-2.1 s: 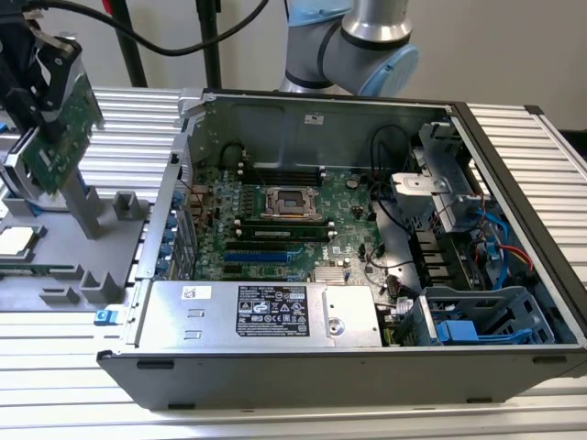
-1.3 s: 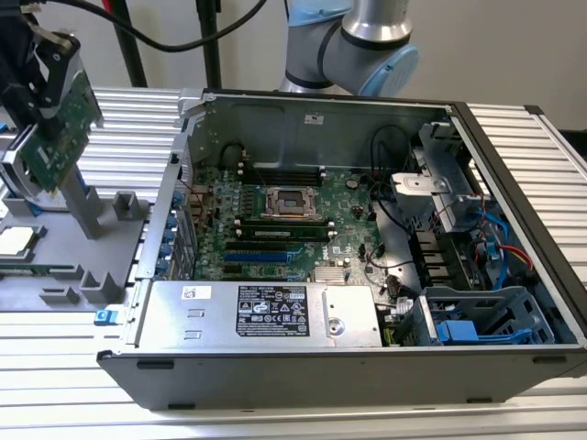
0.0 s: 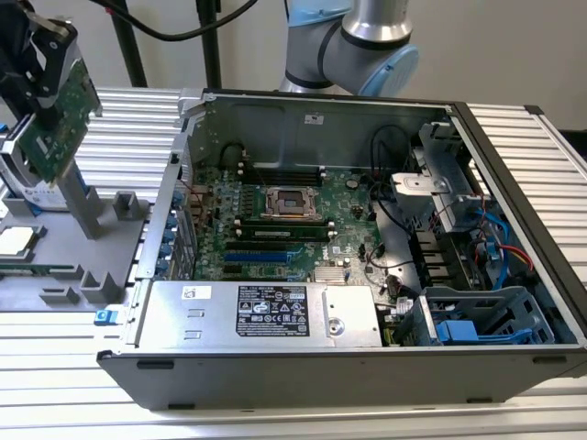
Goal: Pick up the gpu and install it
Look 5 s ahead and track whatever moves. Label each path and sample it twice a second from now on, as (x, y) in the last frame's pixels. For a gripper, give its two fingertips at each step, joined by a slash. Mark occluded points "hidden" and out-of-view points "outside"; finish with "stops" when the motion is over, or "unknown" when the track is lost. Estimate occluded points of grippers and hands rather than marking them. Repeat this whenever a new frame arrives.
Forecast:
green graphics card: (53, 116) (52, 113) (52, 113) (53, 113) (55, 114) (60, 116) (65, 118) (70, 119) (74, 120) (79, 121) (84, 121)
gripper: (36, 126)/(50, 125) (35, 123)/(49, 122) (35, 122)/(49, 121) (35, 123)/(49, 122) (38, 123)/(52, 123) (43, 125)/(57, 124) (48, 127)/(62, 126) (54, 128)/(67, 127) (59, 129)/(73, 129) (64, 130)/(78, 129) (69, 131)/(83, 130)

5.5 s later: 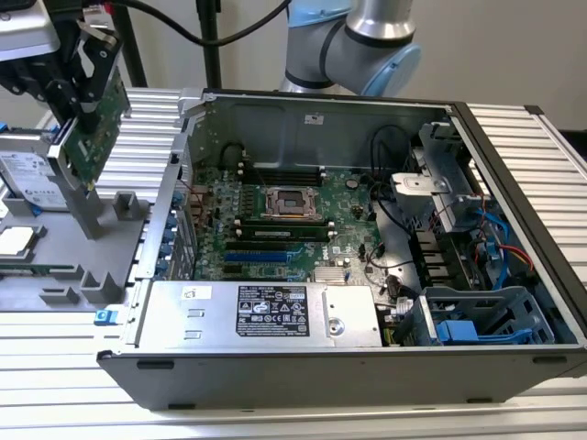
green graphics card: (89, 122) (95, 122) (100, 122) (105, 121) (109, 122) (113, 122) (117, 123) (120, 123) (124, 124) (129, 124) (134, 124)
gripper: (74, 131)/(88, 130) (81, 131)/(95, 130) (87, 130)/(101, 129) (93, 129)/(106, 128) (97, 130)/(110, 129) (101, 130)/(114, 129) (105, 131)/(118, 130) (108, 131)/(122, 130) (113, 131)/(126, 130) (117, 131)/(130, 130) (122, 132)/(135, 131)

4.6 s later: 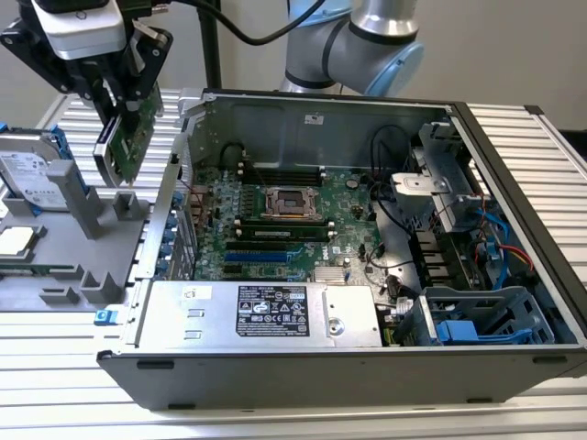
green graphics card: (129, 124) (135, 124) (140, 125) (146, 126) (151, 126) (157, 126) (161, 126) (167, 127) (172, 127) (176, 127) (180, 128)
gripper: (117, 131)/(131, 130) (123, 132)/(136, 131) (129, 132)/(142, 131) (135, 132)/(149, 132) (140, 133)/(154, 132) (146, 133)/(160, 132) (151, 133)/(165, 133) (157, 133)/(170, 133) (162, 134)/(175, 133) (167, 134)/(180, 134) (171, 134)/(184, 134)

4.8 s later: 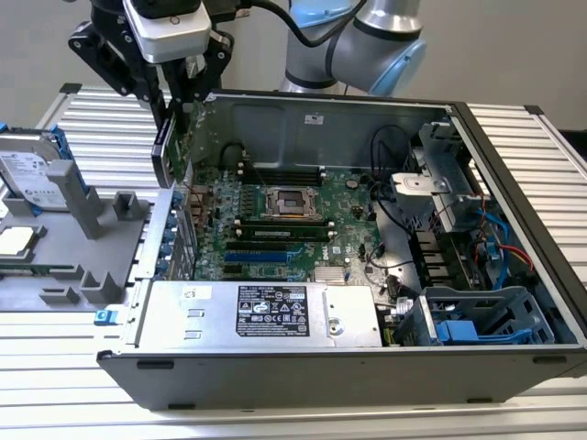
green graphics card: (178, 127) (182, 128) (186, 128) (191, 128) (195, 129) (199, 129) (203, 130) (207, 130) (211, 131) (214, 131) (218, 131)
gripper: (170, 134)/(182, 134) (174, 134)/(187, 134) (178, 134)/(191, 134) (183, 134)/(195, 134) (187, 134)/(200, 134) (192, 134)/(205, 134) (196, 135)/(209, 135) (201, 135)/(214, 135) (205, 135)/(218, 135) (209, 135)/(222, 135) (212, 136)/(226, 136)

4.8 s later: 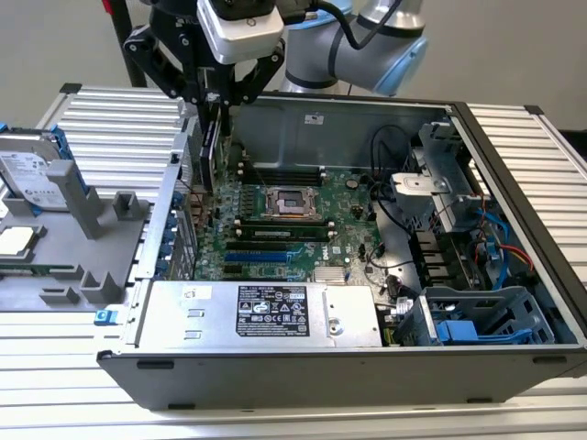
green graphics card: (216, 131) (219, 131) (222, 131) (225, 131) (231, 132) (238, 132) (245, 133) (253, 133) (259, 133) (265, 134) (270, 134)
gripper: (211, 136)/(225, 136) (214, 136)/(227, 136) (216, 137)/(230, 137) (219, 137)/(233, 138) (225, 137)/(240, 138) (232, 137)/(247, 138) (239, 138)/(255, 139) (246, 138)/(262, 139) (253, 138)/(269, 139) (259, 138)/(275, 139) (263, 138)/(280, 139)

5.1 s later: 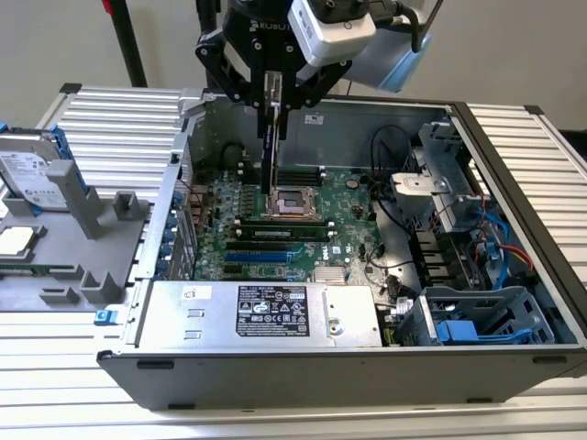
green graphics card: (271, 134) (271, 134) (271, 134) (271, 134) (272, 134) (275, 134) (281, 135) (289, 135) (296, 135) stops
gripper: (264, 138)/(281, 139) (265, 138)/(281, 139) (265, 138)/(281, 139) (265, 138)/(281, 139) (266, 138)/(282, 139) (268, 139)/(285, 140) (275, 139)/(291, 140) (281, 139)/(298, 140) (288, 139)/(305, 140) stops

